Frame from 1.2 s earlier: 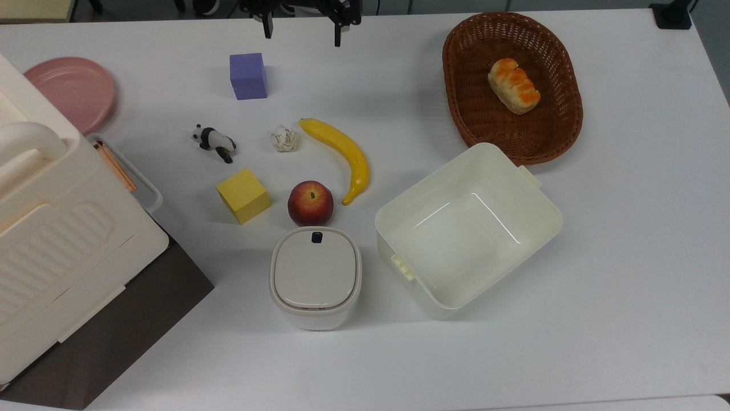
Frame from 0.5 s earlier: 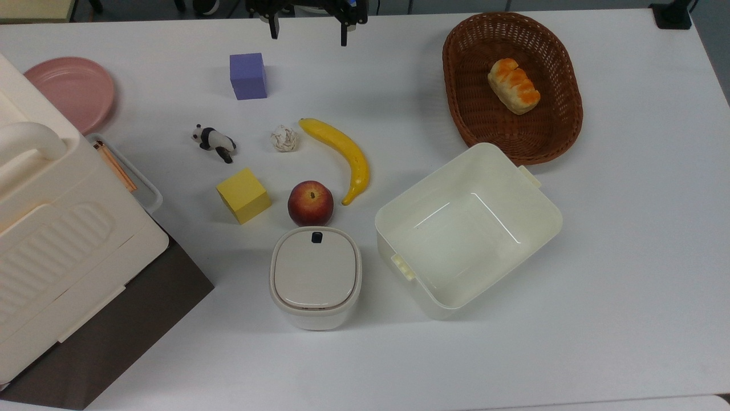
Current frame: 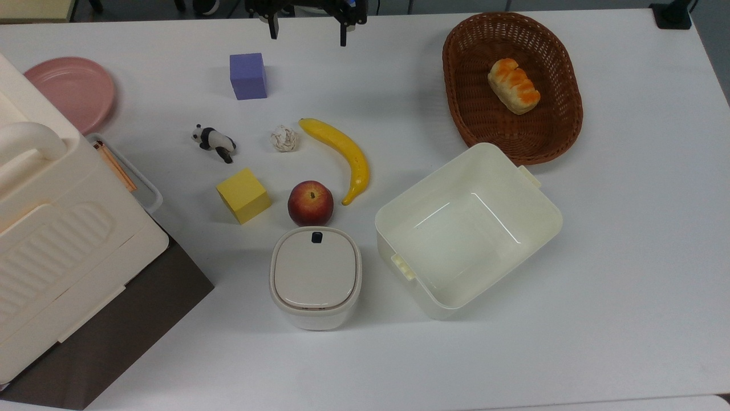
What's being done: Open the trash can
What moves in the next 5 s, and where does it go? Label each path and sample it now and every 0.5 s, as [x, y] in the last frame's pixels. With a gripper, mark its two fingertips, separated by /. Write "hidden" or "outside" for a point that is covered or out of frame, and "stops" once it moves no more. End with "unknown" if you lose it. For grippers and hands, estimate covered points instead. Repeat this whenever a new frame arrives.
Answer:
gripper: [280, 37]/[342, 44] [278, 35]/[339, 43] [291, 42]/[327, 46] [312, 46]/[313, 46] [316, 84]/[317, 84] [320, 161]/[321, 161] [311, 199]/[312, 199] [308, 224]/[309, 224] [307, 231]/[307, 231] [312, 237]/[312, 237] [311, 239]/[312, 239]

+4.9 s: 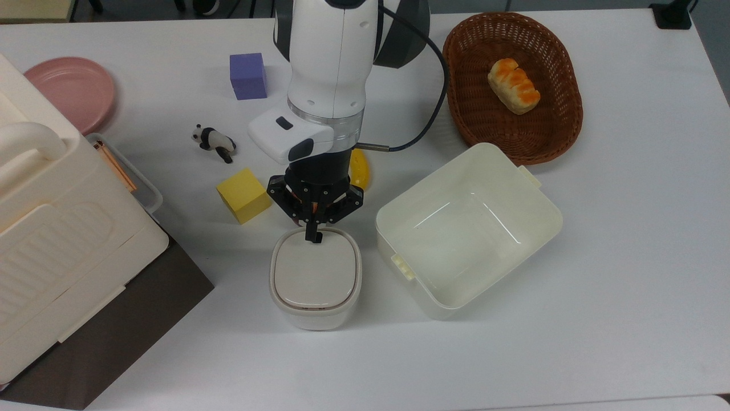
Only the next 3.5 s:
gripper: [311, 239]/[312, 239] [313, 243]/[314, 243] [315, 246]/[316, 246] [315, 248]/[316, 248] [321, 244]/[321, 244] [305, 161]/[306, 161] [330, 117]/[332, 118] [284, 49]/[326, 57]

